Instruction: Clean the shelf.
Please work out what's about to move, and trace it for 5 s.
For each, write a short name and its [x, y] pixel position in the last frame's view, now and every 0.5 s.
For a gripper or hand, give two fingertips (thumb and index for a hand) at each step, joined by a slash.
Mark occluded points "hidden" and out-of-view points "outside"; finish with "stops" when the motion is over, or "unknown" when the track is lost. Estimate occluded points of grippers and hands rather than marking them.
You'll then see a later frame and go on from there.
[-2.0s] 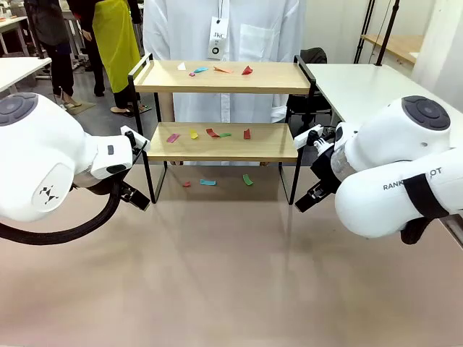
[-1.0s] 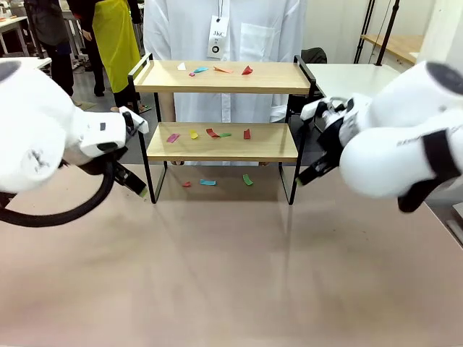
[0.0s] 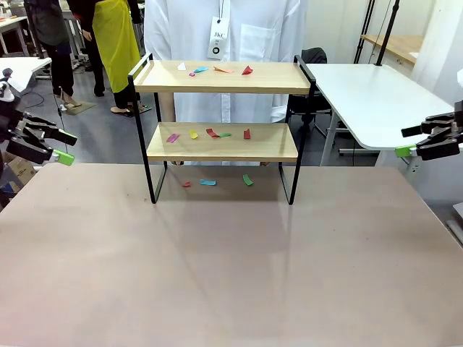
turquoise microfiber duster: hidden hidden hidden hidden hidden hidden hidden hidden [130, 91] [126, 88] [121, 85]
hand on the left: [184, 155]/[182, 164] [184, 155]/[182, 164] [184, 155]/[182, 164] [184, 154]/[181, 163] [184, 154]/[180, 163] [184, 154]/[180, 163] [183, 153]/[179, 161] [140, 111]/[134, 116] [113, 85]/[106, 90] [109, 85]/[102, 92] [105, 85]/[98, 93]
robot's left gripper: [72, 161]/[75, 142] [70, 163]/[74, 143] [60, 147]/[67, 126] [48, 145]/[58, 123] [42, 140]/[55, 119] stops
robot's right gripper: [402, 134]/[396, 150] [403, 135]/[395, 150] [423, 125]/[418, 136] [414, 132]/[413, 142] [415, 128]/[414, 138] stops

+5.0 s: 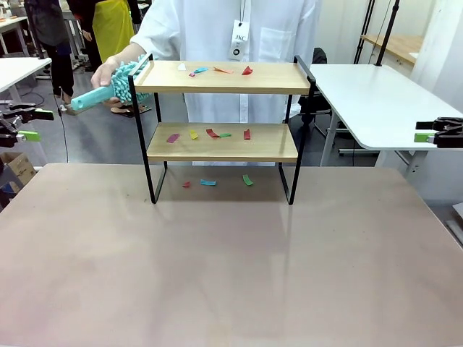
hand on the left: [105, 85]/[98, 93] [103, 85]/[95, 93] [98, 88]/[90, 95] [96, 88]/[89, 96] stops
robot's left gripper: [41, 137]/[54, 117] [41, 137]/[54, 117] [22, 104]/[35, 90] outside [37, 71]/[14, 64] [62, 81]/[36, 73] [75, 85]/[45, 74] [95, 101]/[59, 89] [101, 114]/[66, 105] [97, 120]/[85, 117] [88, 114]/[86, 114]

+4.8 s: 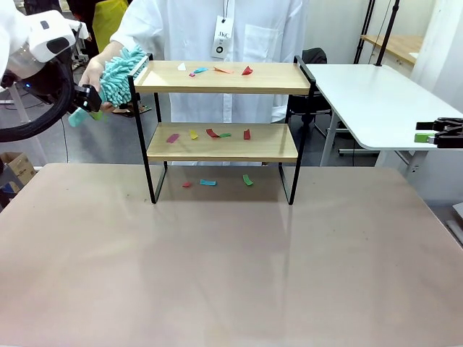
turquoise microfiber duster: [114, 82] [114, 82] [111, 82] [109, 86] [109, 88] [91, 96] [65, 121] [44, 155] [40, 197] [45, 204] [44, 204]
hand on the left: [95, 90]/[88, 98] [94, 91]/[87, 99] [89, 89]/[82, 99] [124, 120]/[122, 130] [172, 149]/[168, 158] [186, 155]/[183, 164] [187, 155]/[184, 164] [187, 155]/[184, 164] [187, 155]/[184, 164] [190, 154]/[187, 163] [210, 150]/[204, 161]
robot's left gripper: [97, 116]/[78, 112] [89, 115]/[84, 114] [83, 114]/[78, 114] [85, 116]/[80, 115] [85, 116]/[80, 115] [60, 116]/[55, 114] outside outside outside outside outside

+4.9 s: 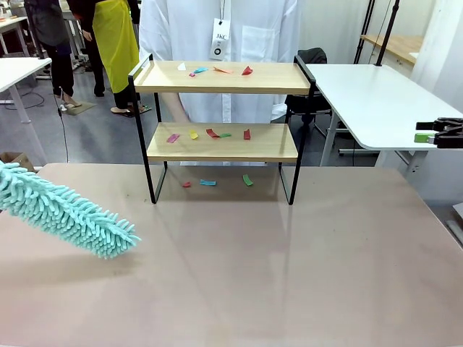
turquoise microfiber duster: [44, 204] [44, 204] [45, 204] [46, 205] [48, 206] [91, 205] [162, 202] [206, 211] [215, 209] [228, 202] [248, 200]
hand on the left: [205, 148]/[198, 159] [230, 155]/[227, 169] [246, 160]/[245, 175] [246, 160]/[245, 175] [247, 160]/[245, 174] [244, 154]/[243, 168] [240, 145]/[238, 158] [206, 148]/[202, 159] [186, 155]/[183, 164] stops
robot's left gripper: outside outside outside outside outside outside [45, 203]/[47, 199] [123, 231]/[122, 227] [122, 226]/[121, 223] [167, 226]/[163, 224] [210, 228]/[205, 227]

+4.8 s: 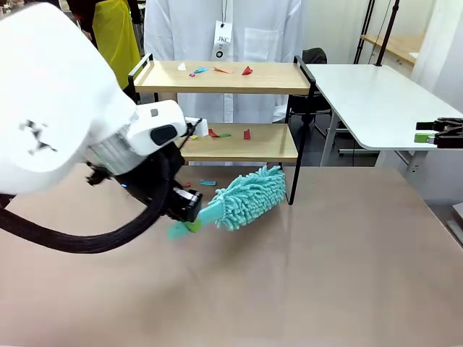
turquoise microfiber duster: [239, 201] [260, 197] [259, 193] [259, 190] [258, 186] [262, 190] [266, 195] [268, 200] [272, 197] [272, 194] [267, 196]
robot's left gripper: [193, 228]/[188, 226] [236, 227]/[231, 227] [250, 224]/[245, 224] [247, 213]/[241, 214] [255, 214]/[250, 215] [265, 221]/[259, 222] [269, 231]/[264, 232] [274, 239]/[269, 240] [275, 241]/[269, 242] [280, 228]/[274, 229] [270, 240]/[265, 240]

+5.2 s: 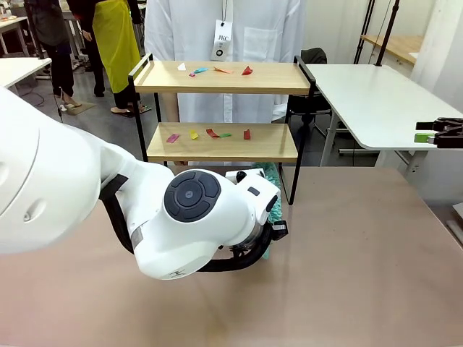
turquoise microfiber duster: [265, 197] [264, 197] [252, 193] [238, 192] [224, 192] [203, 191] [185, 189] [170, 184] [166, 181] stops
robot's left gripper: [270, 240]/[265, 241] [269, 242]/[264, 242] [258, 237]/[254, 238] [243, 236]/[239, 237] [228, 234]/[224, 234] [208, 233]/[203, 234] [189, 231]/[184, 232] [170, 226]/[165, 227] [160, 216]/[155, 216] [161, 221]/[156, 221] [157, 218]/[152, 218]

